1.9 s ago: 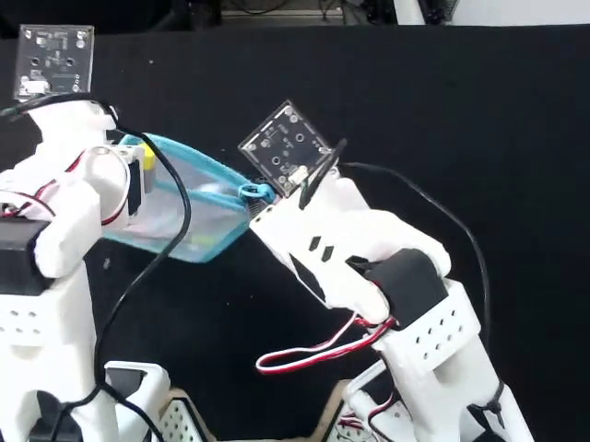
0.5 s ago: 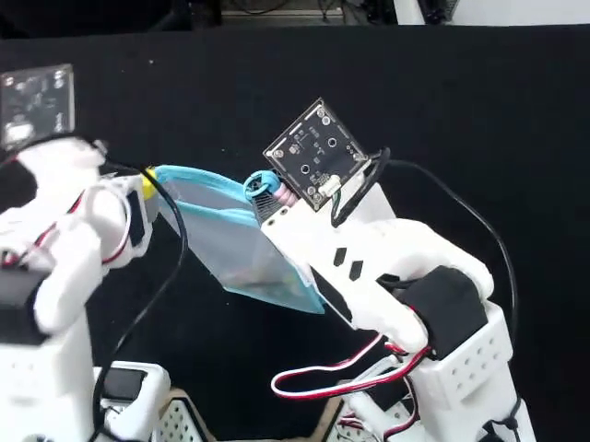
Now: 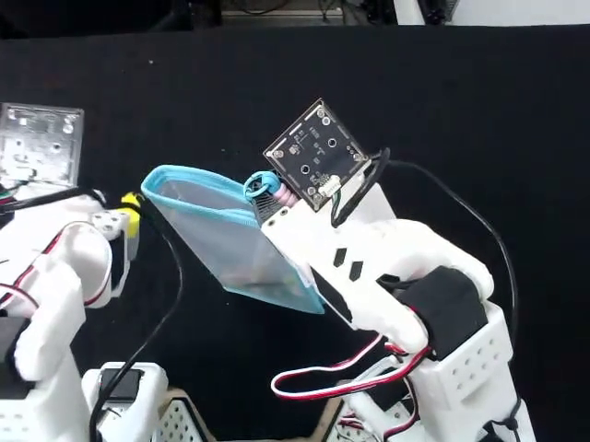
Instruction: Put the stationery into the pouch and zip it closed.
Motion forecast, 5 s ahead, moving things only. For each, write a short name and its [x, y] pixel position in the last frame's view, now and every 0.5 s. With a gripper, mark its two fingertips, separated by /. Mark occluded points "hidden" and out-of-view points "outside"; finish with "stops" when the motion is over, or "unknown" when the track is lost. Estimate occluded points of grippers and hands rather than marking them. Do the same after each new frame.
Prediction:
translucent blue zipper pouch: [234, 238] [238, 239] [218, 271] [213, 268] [205, 266] [203, 261] [207, 254] [211, 247] [212, 246] [217, 235] [209, 239]
left gripper: [103, 196]/[135, 192] [124, 212]/[157, 214] [147, 170]/[182, 172] [137, 182]/[172, 184] [137, 183]/[171, 185] [140, 195]/[177, 199] [145, 214]/[188, 222] [150, 233]/[198, 245] [183, 265]/[228, 293] [169, 251]/[215, 272] [180, 243]/[227, 263]
right gripper: [252, 188]/[261, 180] [257, 196]/[266, 188] [230, 261]/[236, 250] [224, 256]/[230, 245] [209, 256]/[215, 244] [209, 247]/[214, 235] [220, 232]/[223, 220] [231, 217]/[231, 205] [231, 216]/[231, 203] [233, 224]/[237, 213] [226, 242]/[231, 232]

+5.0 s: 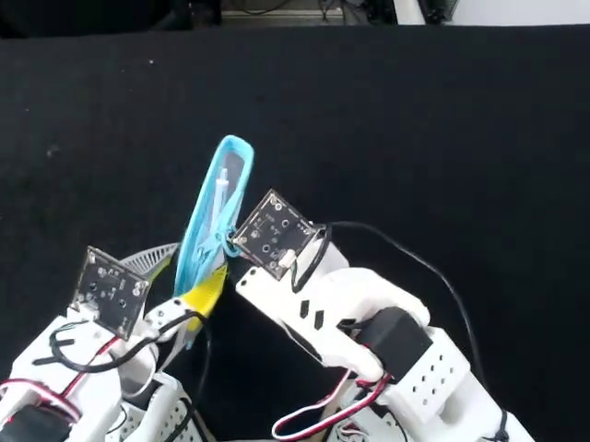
left gripper: [180, 243]/[227, 263] [191, 237]/[221, 252] [195, 239]/[212, 251] stops
right gripper: [226, 242]/[231, 232] [230, 245]/[237, 234] [226, 251]/[239, 231] [212, 257]/[231, 226] [207, 255]/[223, 232] [235, 224]/[247, 212] [252, 215]/[263, 201] [221, 269]/[245, 223] [203, 260]/[228, 215] [217, 245]/[243, 200] [220, 244]/[247, 198]

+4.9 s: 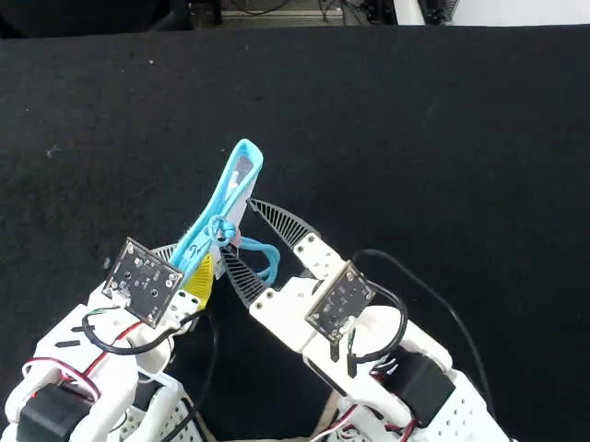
right gripper: [219, 244]/[246, 198] [221, 242]/[250, 196] [224, 240]/[254, 193] [225, 239]/[254, 191] [222, 234]/[249, 187] [214, 230]/[239, 187] [208, 262]/[224, 216] [204, 252]/[220, 208] [223, 227]/[234, 200] [242, 203]/[248, 192] [235, 230]/[250, 200]

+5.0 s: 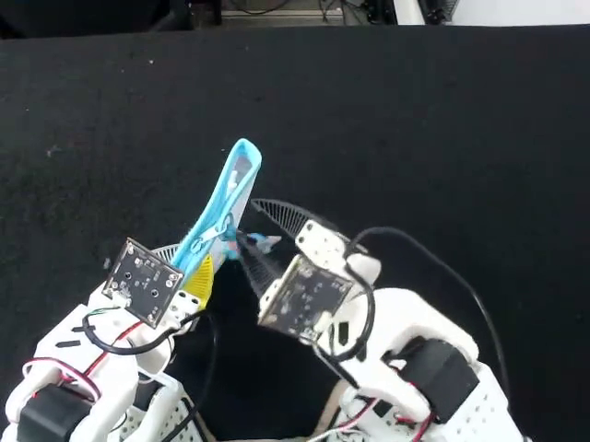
translucent blue zipper pouch: [207, 232] [206, 231] [207, 231] [209, 231] [210, 231] [210, 230] [211, 230] [212, 230] [209, 232] [158, 179] [120, 127]
left gripper: [193, 243]/[209, 253] [190, 242]/[206, 251] [192, 242]/[209, 252] [195, 242]/[212, 252] [196, 242]/[212, 251] [196, 241]/[212, 250] [196, 240]/[212, 250] [197, 239]/[213, 250] [194, 243]/[210, 253] [138, 201]/[162, 206] [109, 148]/[132, 148]
right gripper: [235, 230]/[250, 200] [211, 234]/[242, 180] [221, 223]/[242, 185] [231, 211]/[242, 189] [247, 182]/[257, 164] [264, 148]/[274, 132] [277, 127]/[288, 112] [279, 126]/[290, 111] [279, 147]/[297, 130] [312, 229]/[319, 212] [317, 254]/[325, 244]

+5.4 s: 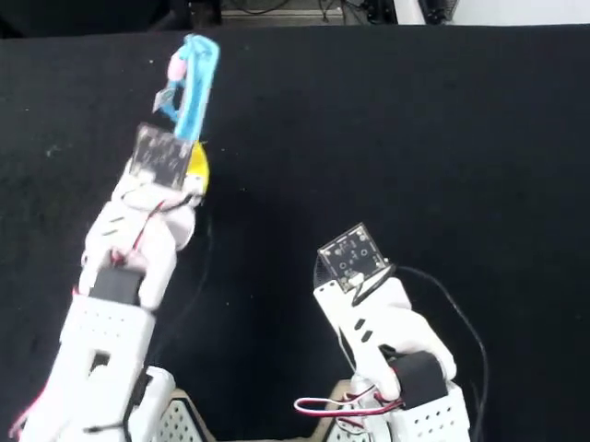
translucent blue zipper pouch: [185, 120] [256, 139] [267, 193] [271, 215] stops
left gripper: [181, 135]/[198, 140] [256, 158]/[275, 167] [239, 168]/[256, 173] [184, 204]/[199, 208] [104, 258]/[117, 262] [114, 290]/[126, 293] [122, 295]/[134, 297] [129, 296]/[142, 299] [132, 296]/[145, 299] [147, 293]/[160, 296] [150, 292]/[163, 296]
right gripper: [318, 255]/[325, 246] [317, 258]/[324, 248] [316, 258]/[324, 248] [312, 265]/[319, 255] [305, 276]/[313, 266] [322, 295]/[331, 286] [352, 296]/[364, 292] [380, 300]/[393, 298] stops

